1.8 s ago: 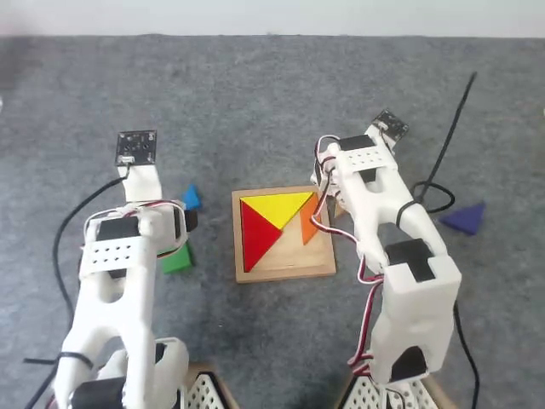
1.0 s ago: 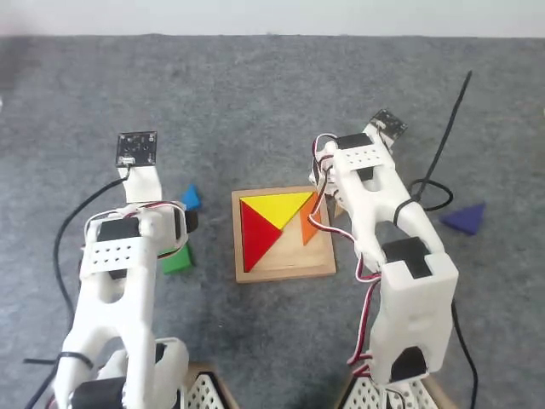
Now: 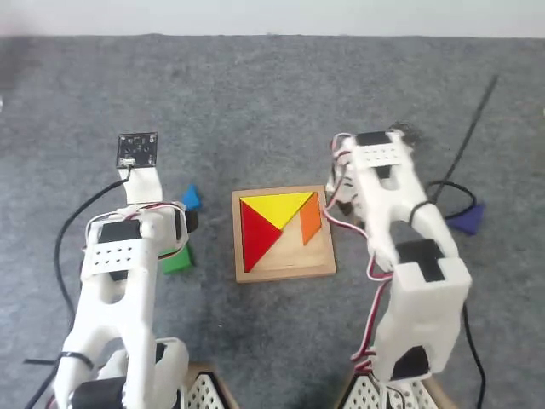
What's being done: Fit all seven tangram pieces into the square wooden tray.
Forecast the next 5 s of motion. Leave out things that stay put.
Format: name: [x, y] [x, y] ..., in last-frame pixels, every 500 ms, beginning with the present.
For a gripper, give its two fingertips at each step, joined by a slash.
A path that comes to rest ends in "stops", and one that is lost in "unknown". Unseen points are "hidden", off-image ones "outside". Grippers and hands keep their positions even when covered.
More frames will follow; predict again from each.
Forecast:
small tan triangle: [358, 210] [367, 217] [370, 222] [369, 222] [362, 227] [364, 227] [373, 228] hidden hidden hidden hidden
right gripper: [347, 210]/[370, 215] [360, 212]/[384, 219] [364, 213]/[389, 221] [363, 212]/[389, 220] [358, 220]/[402, 224] [360, 221]/[406, 223] [377, 219]/[419, 217] [373, 235]/[401, 214] [368, 228]/[398, 211] [370, 229]/[393, 208] [371, 230]/[387, 204]

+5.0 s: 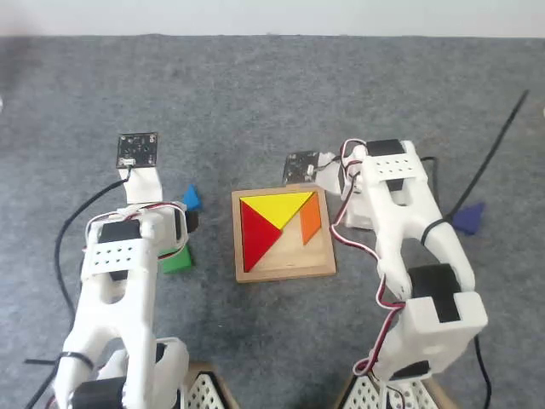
small tan triangle: hidden hidden hidden hidden hidden hidden hidden [313, 224] [300, 227] [292, 229] [292, 229]
left gripper: [153, 222]/[197, 220] [153, 222]/[197, 220] [153, 222]/[197, 220] [153, 222]/[197, 220] [153, 222]/[197, 220] [153, 222]/[197, 220] [153, 222]/[197, 220] [153, 222]/[197, 220] [153, 222]/[198, 220] [150, 220]/[194, 217] [144, 217]/[188, 213]
right gripper: [371, 230]/[387, 204] [371, 235]/[379, 206] [375, 239]/[382, 210] [373, 247]/[386, 216] [355, 241]/[375, 218] [355, 240]/[373, 220] [354, 238]/[371, 221] [321, 231]/[343, 221] [286, 227]/[310, 223] [303, 223]/[328, 221] [345, 216]/[372, 216]

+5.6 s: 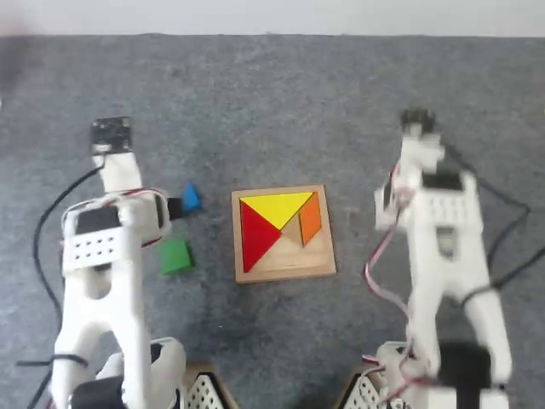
green square: [175, 256] [175, 256] [176, 256] [177, 244] [179, 225] [244, 222] [291, 258] [291, 259] [290, 259] [287, 255] [281, 249]
left gripper: [136, 213]/[181, 207] [140, 245]/[189, 242] [153, 257]/[200, 256] [162, 244]/[203, 245] [164, 224]/[198, 227] [228, 216]/[261, 226] [277, 248]/[306, 268] [277, 248]/[303, 266] [278, 248]/[304, 268] [274, 241]/[301, 259] [266, 228]/[292, 242]
right gripper: [396, 209]/[426, 210] [394, 248]/[420, 248] [393, 264]/[418, 262] stops

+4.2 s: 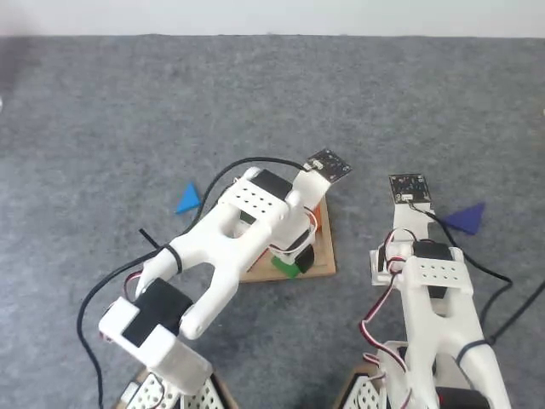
green square: [290, 259] [285, 253] [280, 248] stops
purple triangle: [467, 219] [467, 219] [467, 219] [467, 219] [467, 219] [467, 219] [467, 219] [466, 220] [466, 221] [466, 222] [464, 232]
left gripper: [278, 249]/[306, 269] [271, 236]/[297, 252] [255, 222]/[283, 234] [208, 210]/[244, 214] [170, 200]/[214, 197] stops
right gripper: [393, 263]/[418, 262] [393, 263]/[418, 262] [400, 257]/[426, 254] [438, 223]/[467, 217] [468, 199]/[498, 188] [469, 213]/[491, 193] [470, 227]/[484, 197] [471, 233]/[479, 200] [471, 234]/[477, 203] [471, 235]/[474, 206] [471, 244]/[469, 217]

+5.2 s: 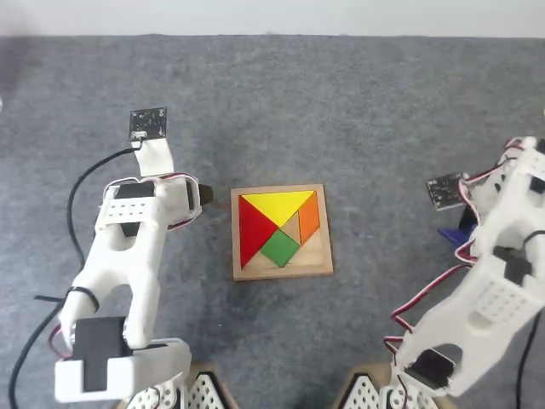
purple triangle: [463, 238] [371, 199] [309, 251] [304, 253] [308, 253] stops
left gripper: [169, 199]/[212, 194] [169, 199]/[212, 194] [175, 200]/[218, 199] [175, 200]/[218, 199] [175, 200]/[218, 199] [152, 192]/[196, 188] [159, 191]/[198, 193] [171, 192]/[204, 199] [175, 196]/[202, 207] [169, 198]/[195, 217] [172, 202]/[202, 226]
right gripper: [471, 250]/[466, 223] [380, 212]/[374, 186] [322, 263]/[307, 240] [317, 264]/[302, 242] [319, 256]/[305, 232] [338, 214]/[351, 195] [368, 249]/[389, 233] [387, 282]/[409, 268] stops

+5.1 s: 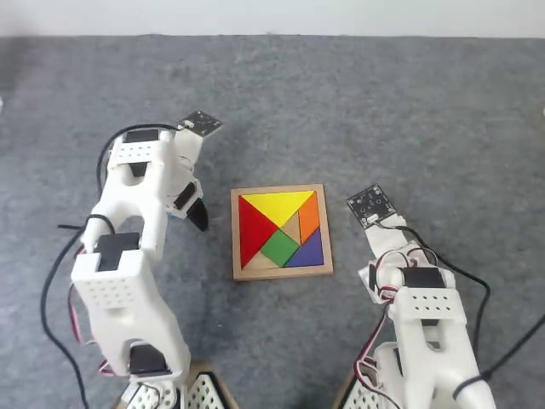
left gripper: [174, 203]/[205, 228] [175, 203]/[200, 222] [175, 199]/[193, 213] [176, 196]/[204, 207] [176, 199]/[212, 209] [179, 199]/[209, 208] [180, 198]/[206, 207] [178, 198]/[203, 207] [176, 200]/[202, 212] stops

